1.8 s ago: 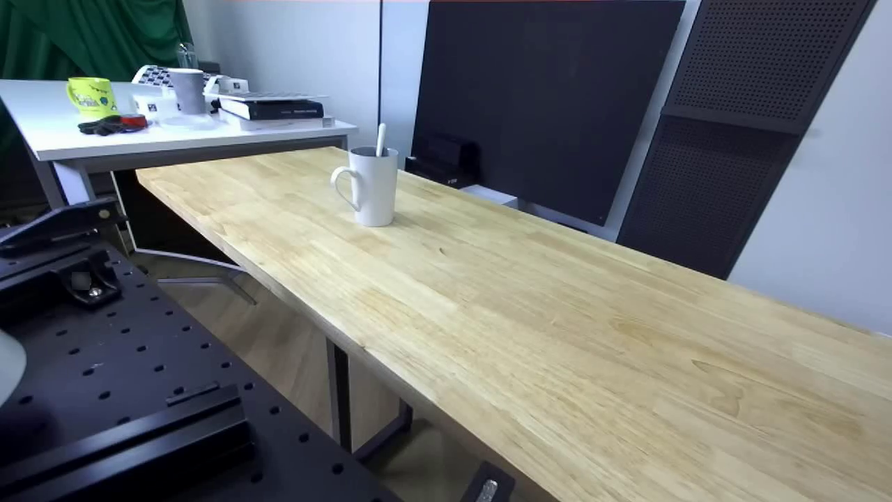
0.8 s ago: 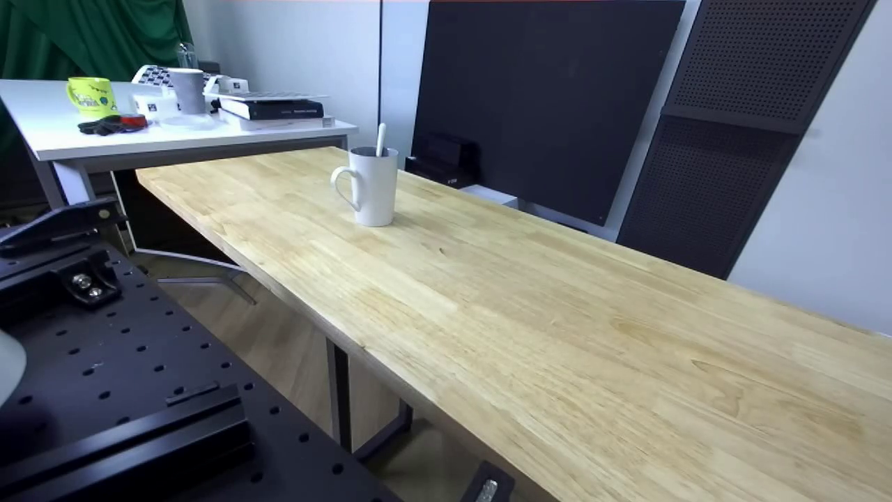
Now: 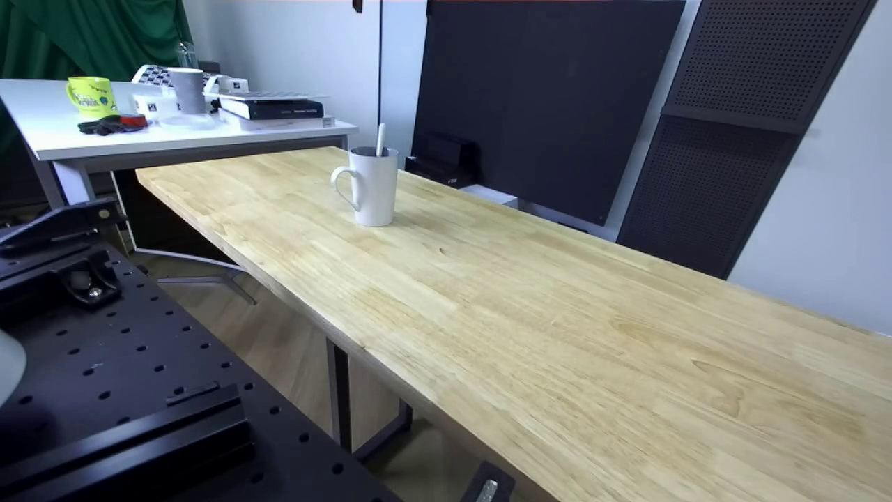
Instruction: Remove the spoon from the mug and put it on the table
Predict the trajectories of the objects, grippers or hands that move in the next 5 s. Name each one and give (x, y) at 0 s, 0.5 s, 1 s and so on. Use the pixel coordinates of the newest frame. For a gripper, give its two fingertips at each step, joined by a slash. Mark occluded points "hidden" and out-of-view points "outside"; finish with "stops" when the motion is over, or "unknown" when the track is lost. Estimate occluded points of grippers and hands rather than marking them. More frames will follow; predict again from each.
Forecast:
gripper: (427, 18)/(362, 12) (411, 45)/(355, 37) (412, 48)/(358, 40) (422, 73)/(368, 63) (428, 98)/(378, 89) (413, 123)/(364, 113) (415, 132)/(366, 123) (417, 130)/(369, 122) (410, 138)/(364, 130) stops

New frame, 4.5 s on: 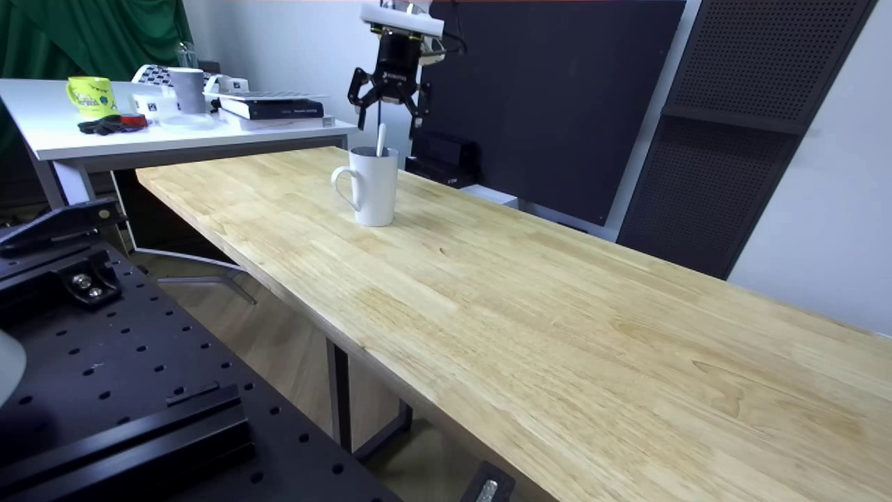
metal spoon with white handle: (376, 172) (376, 172) (376, 172) (376, 172) (377, 171) (381, 164) (392, 134) (400, 95) (414, 68) (433, 65) (447, 94)
gripper: (409, 139)/(363, 130) (408, 137)/(362, 128) (406, 138)/(360, 130) (397, 143)/(367, 138) (386, 142)/(378, 141) (389, 137)/(381, 135) (401, 103)/(393, 102) (407, 62)/(399, 61) (417, 28)/(408, 27) (440, 24)/(431, 25) (452, 49)/(442, 50)

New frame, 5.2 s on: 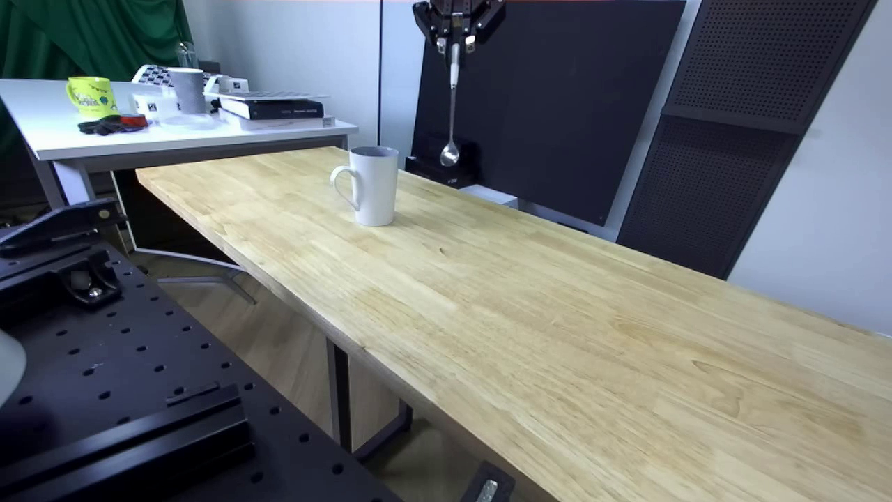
metal spoon with white handle: (453, 106) (465, 144) (458, 155) (455, 170) (467, 189) (478, 208) (486, 225) (488, 240) (507, 255) (519, 250) (522, 233)
gripper: (460, 66)/(449, 66) (480, 106)/(470, 105) (479, 120)/(469, 117) (478, 137)/(468, 133) (492, 157)/(483, 153) (506, 180)/(497, 176) (511, 195)/(502, 190) (515, 212)/(506, 208) (526, 228)/(517, 224) (550, 231)/(541, 229) (548, 209)/(540, 208)

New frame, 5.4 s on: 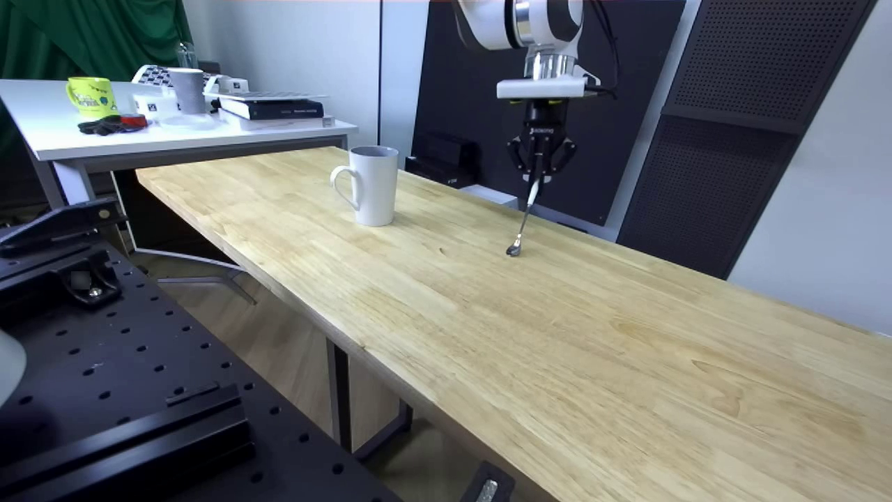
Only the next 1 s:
metal spoon with white handle: (524, 219) (529, 230) (537, 245)
gripper: (540, 195)/(532, 194) (548, 206)/(540, 205) (556, 225)/(548, 224)

